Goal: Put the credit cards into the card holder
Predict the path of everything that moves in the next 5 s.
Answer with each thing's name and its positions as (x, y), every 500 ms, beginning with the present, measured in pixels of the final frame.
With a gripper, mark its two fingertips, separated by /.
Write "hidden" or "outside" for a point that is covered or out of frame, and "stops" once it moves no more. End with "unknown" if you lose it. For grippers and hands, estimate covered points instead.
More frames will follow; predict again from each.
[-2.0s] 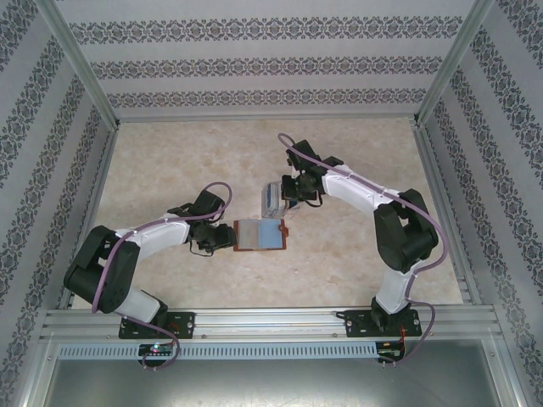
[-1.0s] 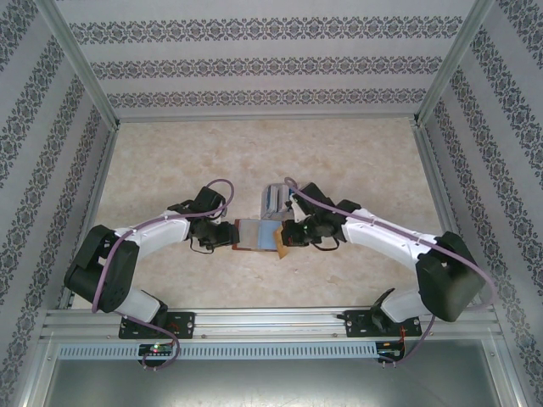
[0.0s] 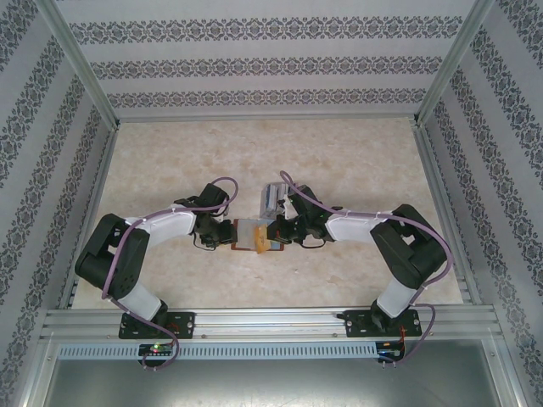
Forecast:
orange credit card: (263, 239) (260, 235) (259, 232) (259, 230) (257, 230) (255, 230) (253, 230) (252, 230) (251, 229) stops
robot's right gripper: (266, 237)/(267, 237) (264, 232)/(264, 233) (260, 229)/(261, 230) (261, 230)/(265, 232) (259, 232)/(259, 233) (259, 235)/(265, 236) (264, 238)/(267, 239) (255, 238)/(259, 239) stops

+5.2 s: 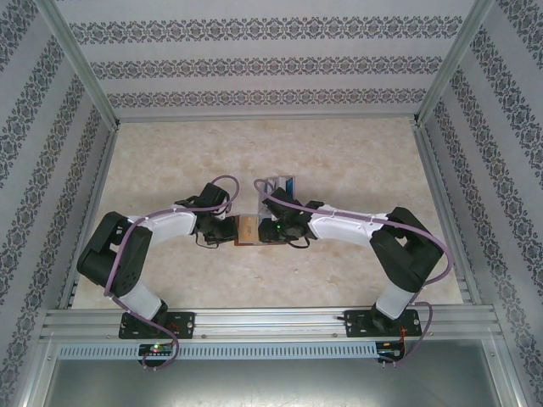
brown leather card holder: (260, 230) (263, 231) (264, 231) (256, 233) (251, 233) (260, 236) (271, 237) (275, 237) (278, 237) stops
robot's left gripper: (234, 238)/(236, 238) (226, 239)/(234, 237) (228, 240)/(241, 237) (230, 240)/(239, 237) (232, 230)/(241, 228) (250, 233)/(257, 231) (256, 237)/(263, 236) (271, 234)/(280, 233) (275, 238)/(283, 238) (272, 239)/(279, 239) (273, 241)/(279, 241)
robot's right gripper: (263, 236)/(272, 235) (280, 228)/(292, 227) (285, 221)/(289, 220) (278, 234)/(278, 234) (260, 237)/(260, 237) (264, 236)/(265, 236) (282, 235)/(286, 235) (281, 236)/(282, 237) (292, 233)/(296, 234) (294, 235)/(300, 237) (295, 235)/(302, 237)

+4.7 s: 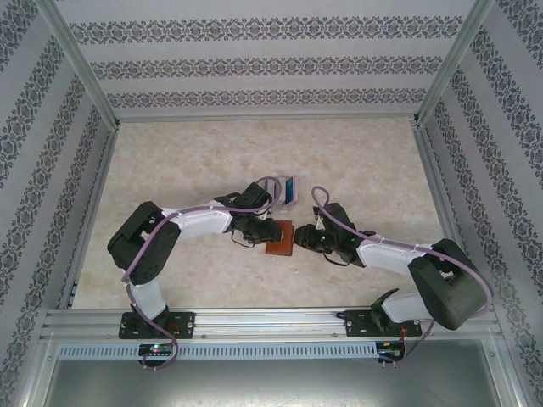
robot's left gripper: (272, 241)/(279, 241) (273, 241)/(279, 241) (273, 241)/(278, 241) (274, 241)/(278, 241) (275, 241)/(277, 241) (275, 241)/(277, 241) (275, 241)/(276, 241) (274, 240)/(276, 240) (234, 208)/(257, 207) (169, 204)/(203, 208) (161, 202)/(192, 205)
robot's right gripper: (295, 237)/(301, 239) (296, 234)/(301, 236) (295, 233)/(300, 235) (296, 233)/(296, 234) (288, 234)/(289, 234) (286, 236)/(286, 236) (283, 236)/(284, 236) (282, 235)/(286, 236) (295, 197)/(318, 195) (330, 205)/(361, 195) (348, 201)/(378, 200)

